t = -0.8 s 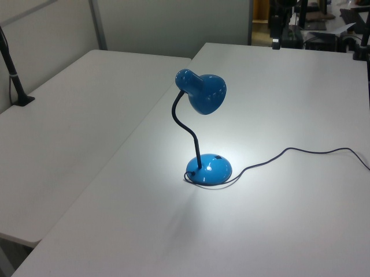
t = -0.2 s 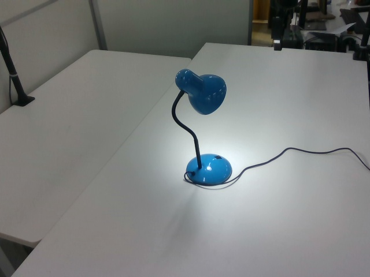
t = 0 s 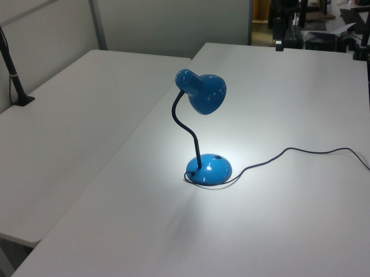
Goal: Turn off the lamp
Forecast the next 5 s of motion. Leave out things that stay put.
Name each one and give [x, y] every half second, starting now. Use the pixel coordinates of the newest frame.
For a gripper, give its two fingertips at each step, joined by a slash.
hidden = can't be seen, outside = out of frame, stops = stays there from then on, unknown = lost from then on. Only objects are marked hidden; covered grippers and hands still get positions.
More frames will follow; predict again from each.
gripper: [287, 37]/[280, 50] [285, 46]/[282, 50] [279, 52]/[279, 52] [254, 84]/[254, 84] [232, 125]/[232, 125] [228, 143]/[228, 143] [226, 151]/[226, 152] [220, 154]/[221, 154] [220, 155]/[220, 155] [223, 156]/[223, 156] [243, 135]/[243, 135]

